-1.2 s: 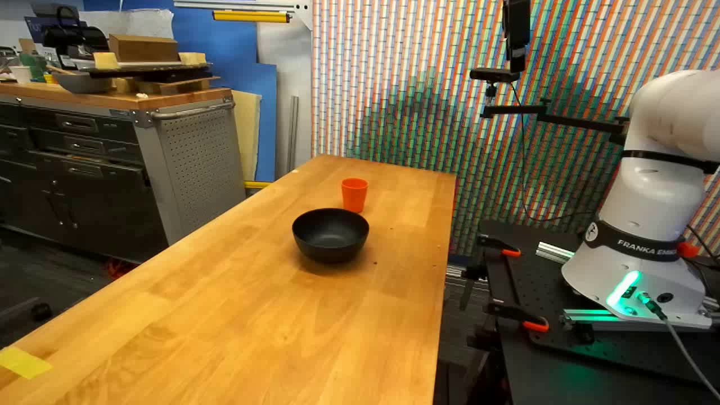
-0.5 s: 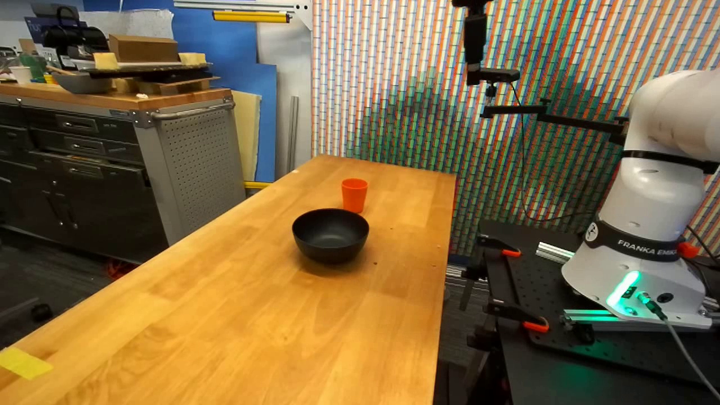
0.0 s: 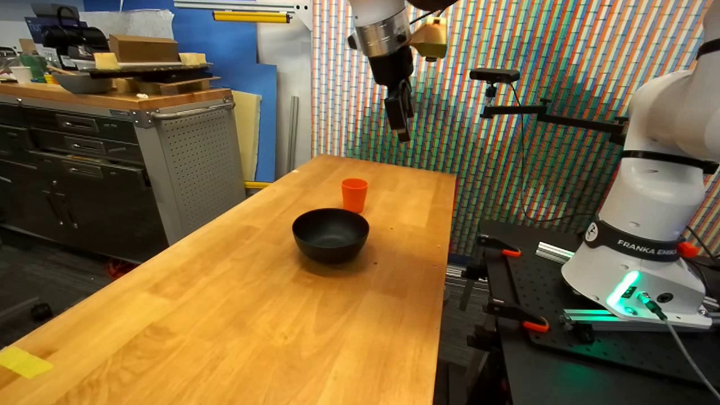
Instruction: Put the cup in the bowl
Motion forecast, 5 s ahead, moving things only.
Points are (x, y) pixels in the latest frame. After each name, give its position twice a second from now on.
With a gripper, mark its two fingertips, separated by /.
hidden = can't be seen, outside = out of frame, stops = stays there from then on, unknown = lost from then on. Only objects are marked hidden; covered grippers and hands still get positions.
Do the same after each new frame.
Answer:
orange plastic cup: (354, 196) (354, 196) (354, 196) (354, 196) (354, 196) (355, 196) (356, 195) (351, 188) (347, 187) (352, 206) (350, 220)
gripper: (409, 116)/(405, 138) (374, 140)/(367, 155) (363, 146)/(350, 158) (363, 154)/(348, 165) (368, 165)/(350, 174) (373, 181)/(361, 187) (371, 188)/(368, 189) (363, 182)/(362, 183) (355, 161)/(354, 161) (360, 180)/(359, 181) (360, 211)/(360, 212)

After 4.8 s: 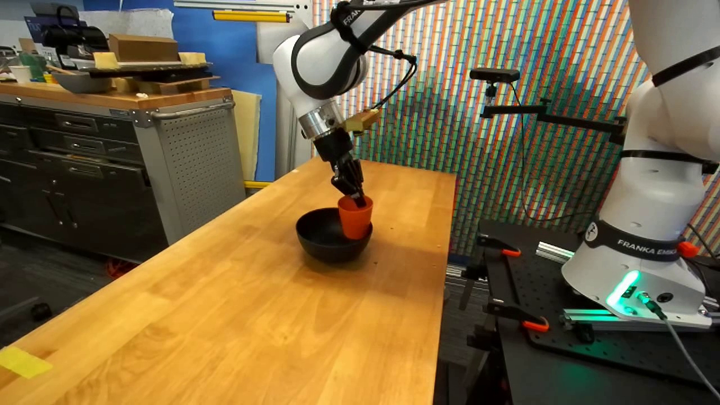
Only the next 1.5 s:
orange plastic cup: (356, 217) (343, 226) stops
gripper: (364, 203)/(363, 204) (350, 216)/(350, 218) (344, 209)/(339, 218) (340, 155)/(330, 167)

